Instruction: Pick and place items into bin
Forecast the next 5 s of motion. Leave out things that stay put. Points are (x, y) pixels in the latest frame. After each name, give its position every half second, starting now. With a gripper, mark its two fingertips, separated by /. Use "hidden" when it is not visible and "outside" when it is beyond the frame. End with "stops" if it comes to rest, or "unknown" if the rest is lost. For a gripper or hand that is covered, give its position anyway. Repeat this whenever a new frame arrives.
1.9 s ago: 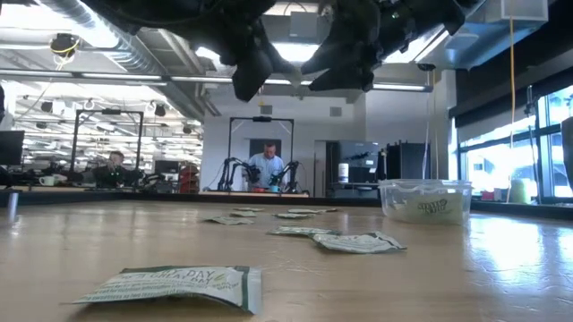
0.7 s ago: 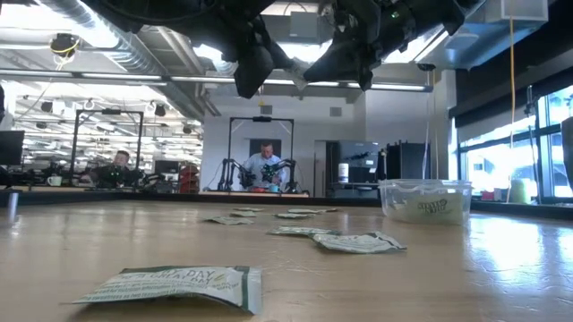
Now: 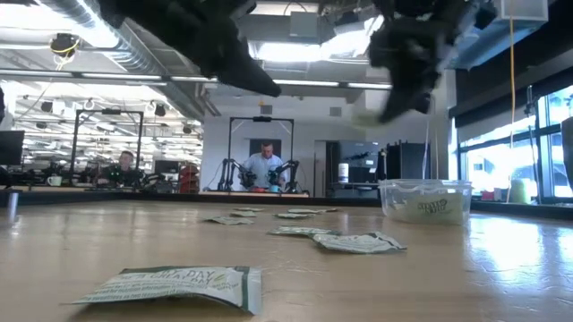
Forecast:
green and white sweetener packet: (368, 119) (429, 166) (424, 183) (421, 196) stops
green and white sweetener packet: (177, 286) (177, 286) (177, 286) (177, 286) (177, 286) (177, 286) (184, 285) (196, 282) (208, 279) (270, 155) (299, 93)
robot's left gripper: (278, 93)/(279, 93) (255, 82)/(247, 73) (218, 92)/(194, 73) (212, 114)/(181, 93) (241, 79)/(210, 57) (217, 101)/(172, 83) (231, 196)/(190, 196) (248, 284)/(214, 296) (225, 294)/(222, 295) (285, 143)/(285, 143) (303, 84)/(303, 84)
robot's right gripper: (381, 123)/(381, 123) (447, 162)/(447, 162) (436, 178)/(437, 179) (435, 177)/(435, 179) (419, 178)/(422, 178) (416, 177)/(419, 177) (412, 175)/(416, 176) (411, 175)/(415, 176) (411, 175)/(415, 176) (387, 138)/(391, 142) (336, 83)/(335, 88)

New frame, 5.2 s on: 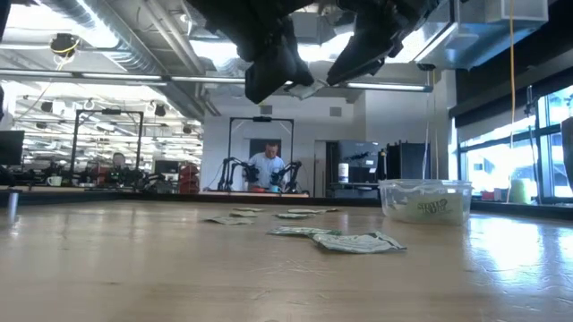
green and white sweetener packet: (305, 89) (310, 80) (313, 75) (347, 106) (396, 135) (420, 160) (427, 187) (426, 199) stops
green and white sweetener packet: (229, 220) (229, 220) (229, 220) (229, 220) (229, 220) (229, 220) (229, 220) (229, 220) (229, 220) (230, 219) (242, 186)
robot's left gripper: (310, 80)/(310, 80) (319, 66)/(319, 66) (321, 62)/(321, 62) (311, 71)/(313, 79) (285, 133)/(285, 134) (277, 146)/(275, 146) (261, 156)/(258, 156) (249, 179)/(244, 179) (253, 211)/(247, 213) (242, 232)/(239, 234) (238, 210)/(238, 210)
robot's right gripper: (330, 77)/(329, 83) (325, 72)/(325, 79) (325, 75)/(325, 76) (345, 98)/(345, 98) (420, 135)/(420, 135) (436, 162)/(436, 162) (428, 177)/(427, 178) (409, 168)/(409, 168) stops

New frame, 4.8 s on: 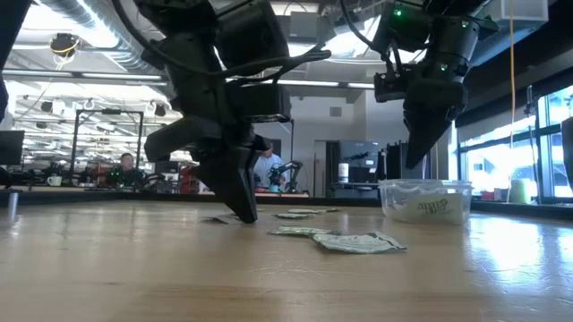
green and white sweetener packet: (229, 218) (261, 138) (291, 82) (286, 60) (276, 52) (281, 38) (281, 38) (281, 38) (296, 19) hidden hidden
robot's left gripper: (240, 232)/(239, 233) (279, 130)/(279, 130) (305, 74)/(305, 74) (299, 51)/(299, 51) (292, 41)/(292, 41) (297, 28)/(297, 28) (297, 27)/(297, 27) (295, 28)/(295, 28) (308, 14)/(308, 14) outside outside
robot's right gripper: (409, 167)/(409, 168) (388, 159)/(389, 160) (311, 87)/(312, 90) (310, 85)/(311, 90) (297, 57)/(299, 65) (291, 42)/(294, 53) (290, 37)/(292, 48) (290, 37)/(293, 48) (305, 72)/(306, 81) (309, 40)/(299, 46) outside

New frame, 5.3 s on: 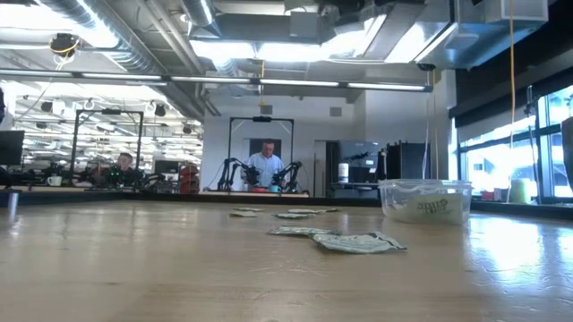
green and white sweetener packet: hidden hidden (327, 40) (386, 123) (416, 169) (424, 186) (423, 190) (421, 193) stops
green and white sweetener packet: (244, 214) (244, 214) (244, 214) (244, 214) (244, 214) (244, 214) (244, 214) (244, 214) (245, 210) (265, 159) (298, 73)
robot's left gripper: outside outside outside (263, 89)/(260, 85) (262, 88)/(259, 85) (262, 88)/(260, 85) (261, 146)/(259, 146) (246, 211)/(243, 214) (242, 216)/(242, 216) (248, 182)/(248, 182) (298, 55)/(298, 55)
robot's right gripper: outside outside (312, 22)/(312, 22) (404, 130)/(404, 130) (422, 169)/(422, 169) (420, 182)/(419, 182) (408, 176)/(409, 174) (407, 172)/(408, 170) (407, 172)/(408, 170) (398, 157)/(399, 157) (356, 78)/(346, 75)

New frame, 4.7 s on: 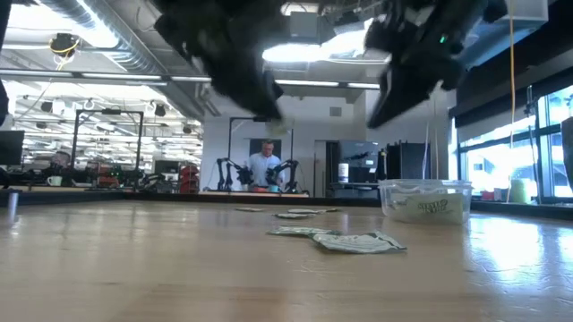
green and white sweetener packet: (278, 126) (312, 38) (321, 21) (328, 16) (360, 63) (382, 105) (399, 144) (415, 182) (418, 192) (419, 196) (419, 198)
robot's left gripper: (279, 124)/(279, 124) (308, 21)/(308, 20) outside outside (318, 62)/(313, 51) (280, 139)/(279, 137) (269, 147)/(269, 146) (269, 153)/(268, 152) (261, 178)/(261, 180) (254, 212)/(253, 213) (251, 210)/(251, 210)
robot's right gripper: (373, 128)/(369, 127) (351, 60)/(342, 58) (341, 30)/(330, 26) (332, 27)/(329, 26) (349, 56)/(349, 56) (419, 133)/(418, 133) (430, 169)/(430, 169) (427, 184)/(426, 184) (428, 182)/(426, 185) (428, 182)/(425, 185) (420, 173)/(419, 176)

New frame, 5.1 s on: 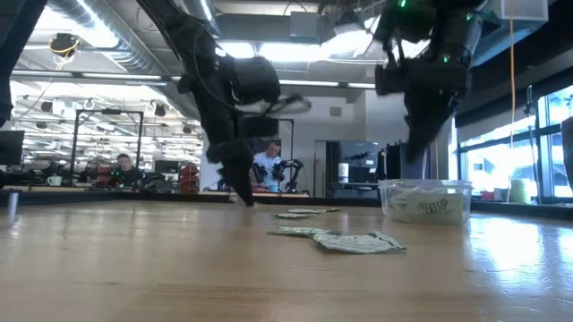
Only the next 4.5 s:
green and white sweetener packet: (244, 201) (298, 119) (336, 21) (339, 20) (345, 33) (374, 87) (418, 146) (420, 178) (421, 197) (421, 197)
robot's left gripper: (251, 204)/(251, 204) (311, 109)/(311, 108) outside outside outside (328, 96)/(322, 85) (304, 167)/(301, 167) (293, 196)/(291, 198) (290, 215)/(288, 218) (288, 213)/(287, 213)
robot's right gripper: (410, 160)/(410, 164) (366, 82)/(353, 86) (355, 44)/(340, 51) (358, 19)/(341, 29) (350, 26)/(349, 26) (393, 107)/(393, 107) (425, 145)/(425, 145) (434, 175)/(434, 176) (422, 174)/(423, 176) (389, 141)/(388, 145)

